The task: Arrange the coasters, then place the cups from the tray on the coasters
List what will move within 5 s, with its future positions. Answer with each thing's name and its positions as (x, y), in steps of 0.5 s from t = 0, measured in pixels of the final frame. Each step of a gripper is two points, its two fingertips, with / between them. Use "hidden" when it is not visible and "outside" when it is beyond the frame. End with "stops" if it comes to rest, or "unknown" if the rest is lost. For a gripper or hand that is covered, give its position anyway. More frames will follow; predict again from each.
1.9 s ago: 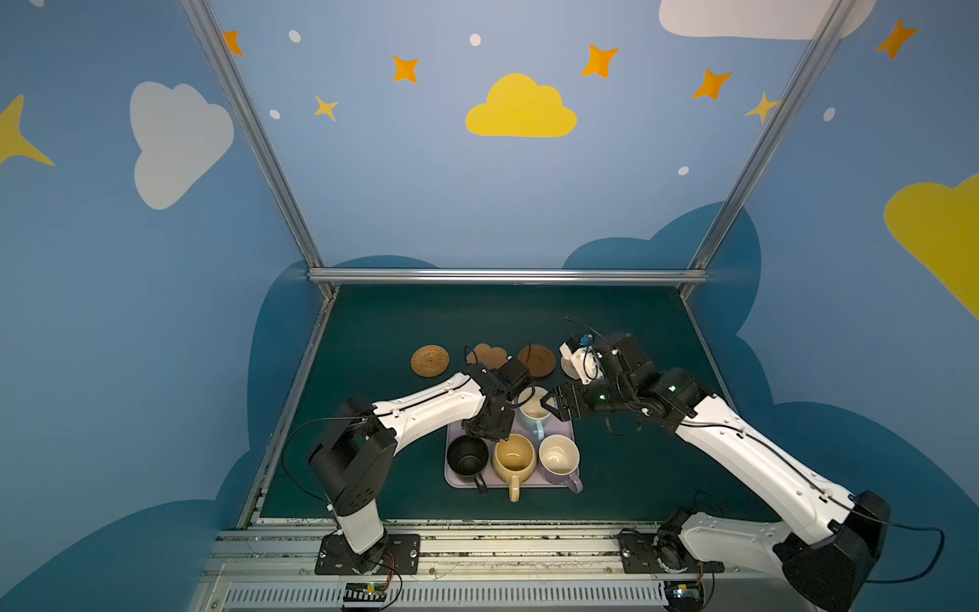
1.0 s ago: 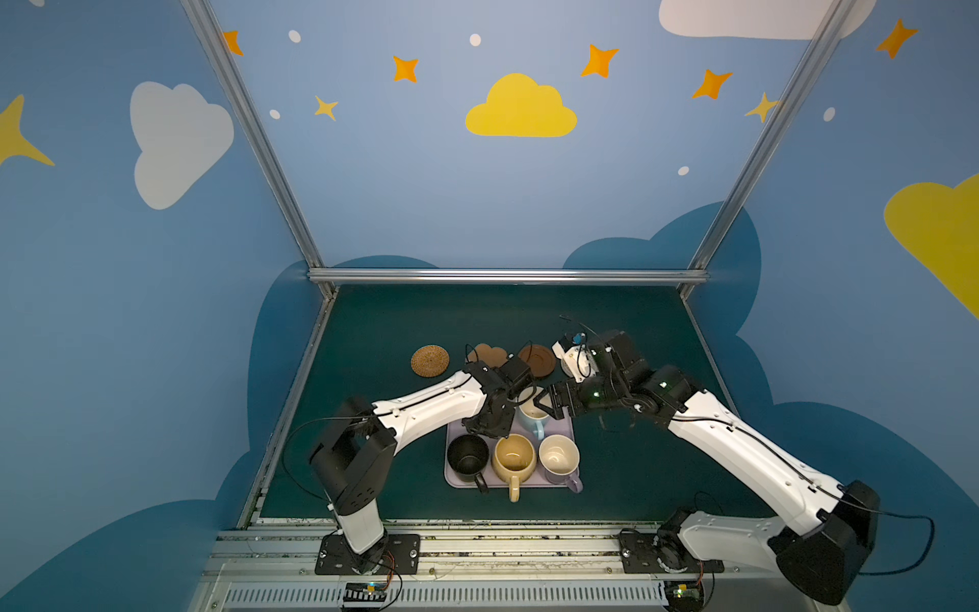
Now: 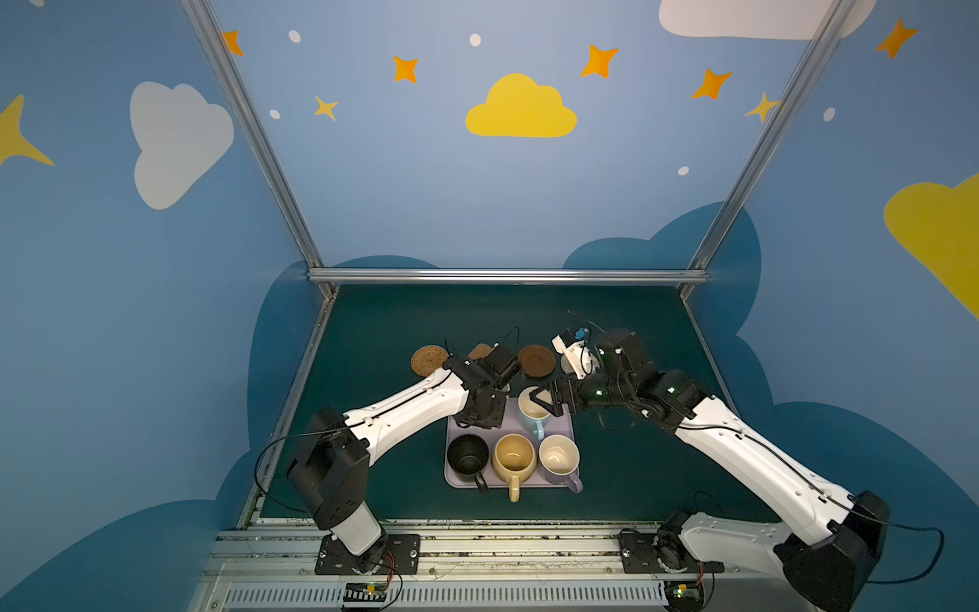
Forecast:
white mug: hidden (488, 366) (473, 352) (460, 345) (446, 340) (437, 340) (435, 340) (432, 341) (430, 343) stops
left gripper: (480, 409)/(491, 412) (478, 384)/(488, 387) (464, 368)/(475, 370) (451, 362)/(462, 364) (437, 356)/(448, 358) (430, 355)/(441, 356) (427, 354)/(438, 356) (425, 354)/(435, 355) stops
right gripper: (529, 393)/(529, 399) (523, 383)/(523, 389) (505, 366)/(505, 372) (484, 358)/(484, 364) (467, 352)/(467, 358) (460, 347)/(460, 354) (454, 342)/(454, 349) (449, 337)/(449, 345) stops

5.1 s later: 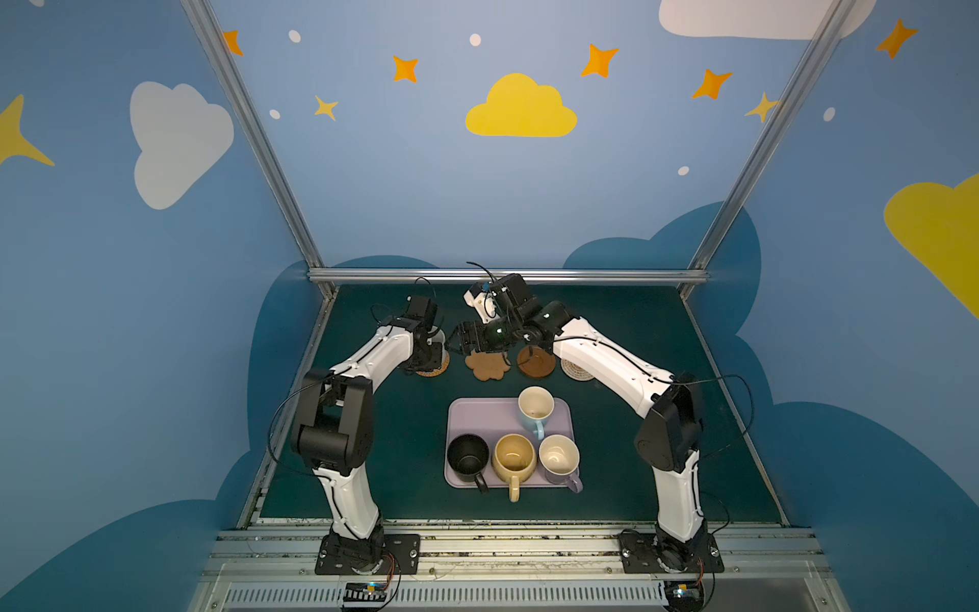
left gripper: (422, 361)/(433, 363) (419, 361)/(438, 363) (441, 360)/(456, 362) (470, 358)/(475, 361) (492, 364)/(491, 369) (504, 382)/(502, 387) (513, 397)/(511, 403) (515, 400)/(514, 406) stops
right gripper: (447, 338)/(447, 346) (448, 338)/(448, 346) (475, 347)/(475, 354) (509, 359)/(509, 365) (530, 375)/(530, 381) (530, 397)/(531, 404) (531, 416)/(532, 424) (529, 420)/(532, 431) (531, 424)/(538, 431) stops

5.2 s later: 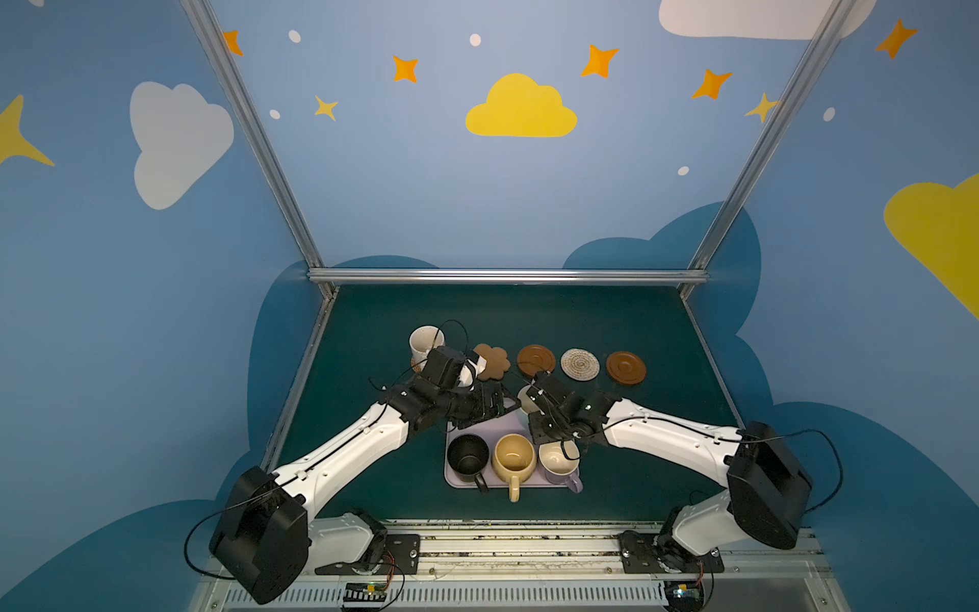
light blue mug: (535, 410) (535, 410) (535, 408) (535, 405) (537, 393) (539, 378) (538, 361) (528, 349) (516, 341) (506, 340) (499, 341)
left gripper: (520, 401)/(519, 407) (522, 401)/(520, 407) (522, 394)/(520, 401) (522, 387)/(520, 395) (515, 371)/(513, 381) (507, 356)/(505, 369) (489, 344)/(483, 360) (468, 332)/(460, 355) (466, 330)/(455, 357) stops
right gripper: (534, 425)/(543, 425) (534, 425)/(543, 425) (535, 425)/(545, 425) (537, 424)/(546, 424) (540, 411)/(550, 411) (544, 397)/(553, 397) (543, 378)/(552, 377) (529, 363)/(538, 362) (514, 354)/(523, 352) (502, 351)/(511, 350) (494, 352)/(503, 350)

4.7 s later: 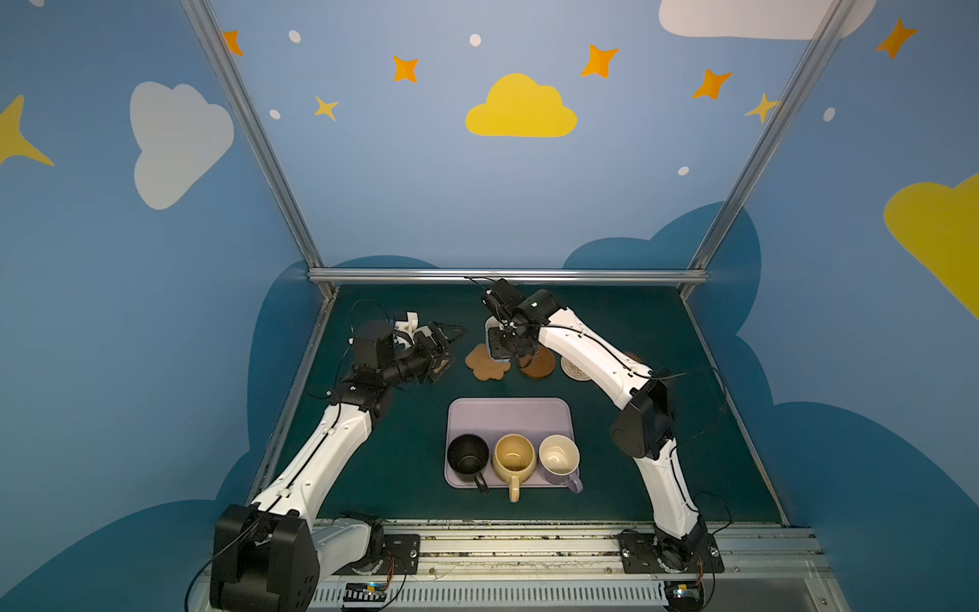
left gripper: (463, 327)/(451, 358) (466, 331)/(453, 363) (468, 335)/(454, 367) (470, 338)/(456, 367) (470, 338)/(456, 367) (470, 338)/(456, 367) (468, 338)/(454, 367) (468, 338)/(454, 367) (465, 340)/(453, 361) (478, 359)/(472, 370) (482, 405)/(479, 412)
right gripper: (497, 350)/(506, 349) (492, 353)/(501, 351) (486, 355)/(496, 353) (485, 359)/(494, 358) (485, 361)/(494, 359) (482, 362)/(498, 361) (479, 361)/(502, 360) (477, 361)/(502, 361) (483, 344)/(492, 352) (502, 350)/(506, 361) (514, 371)/(515, 380)

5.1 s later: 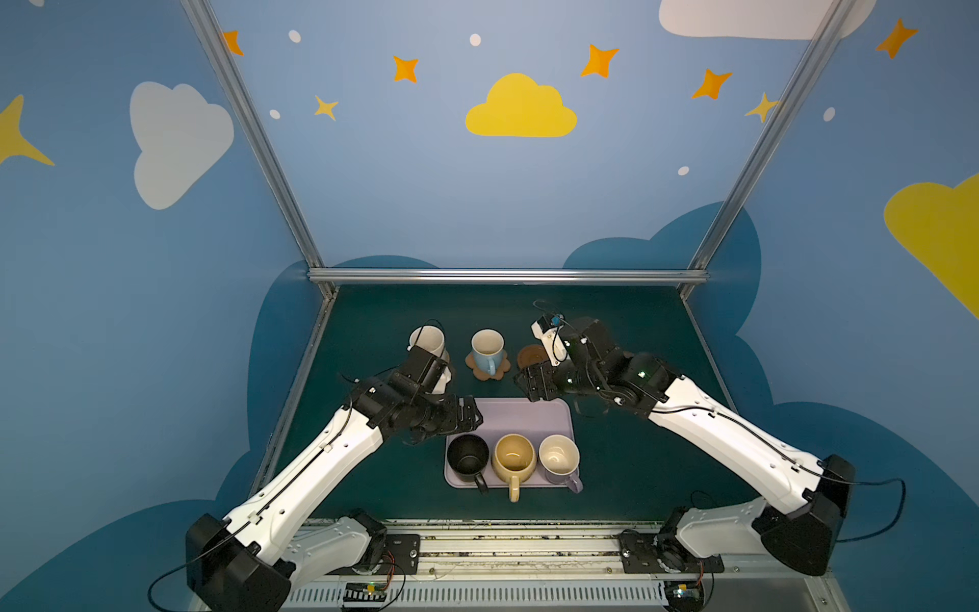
left gripper: (482, 416)/(480, 422) (486, 447)/(483, 459) (488, 453)/(483, 474) (486, 459)/(480, 480) (474, 468)/(483, 476) (471, 465)/(481, 471) stops
right gripper: (516, 376)/(517, 384) (516, 418)/(516, 424) (512, 424)/(514, 430) (514, 430)/(516, 436) (516, 438)/(517, 444) (516, 438)/(517, 444) (514, 438)/(516, 444) (511, 438)/(512, 444) stops

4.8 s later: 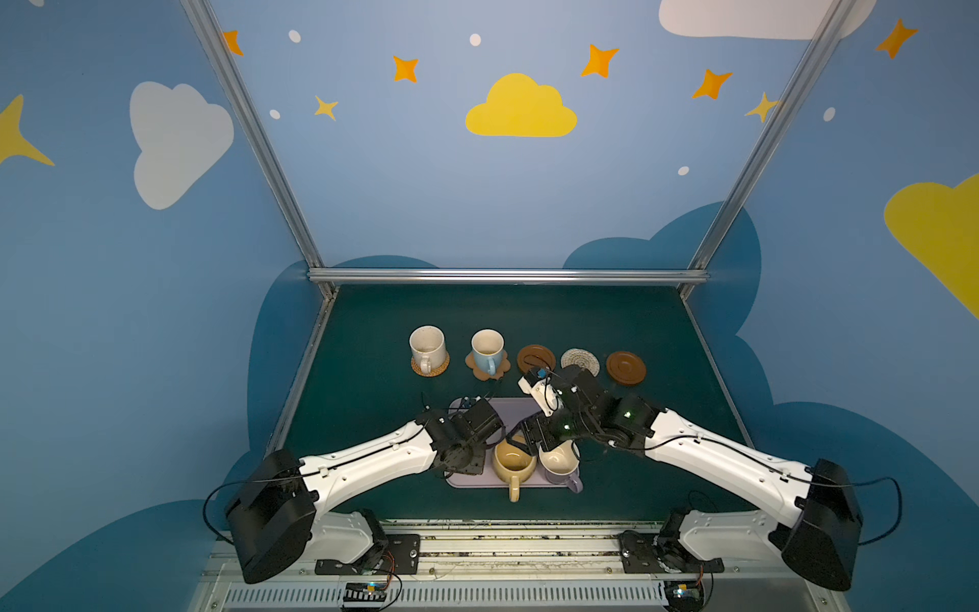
left gripper: (468, 462)/(477, 467) (467, 460)/(476, 465) (466, 458)/(475, 462) (465, 447)/(475, 452) (474, 429)/(483, 434) (494, 406)/(503, 411) (516, 383)/(525, 388) (529, 365)/(538, 369) (535, 358)/(544, 361) stops
right gripper: (506, 436)/(508, 442) (504, 434)/(505, 441) (502, 432)/(504, 438) (504, 424)/(506, 430) (515, 407)/(515, 413) (535, 386)/(535, 393) (555, 369)/(555, 376) (561, 359)/(561, 367) (563, 354)/(563, 361) (567, 350)/(567, 356) (569, 349)/(569, 355)

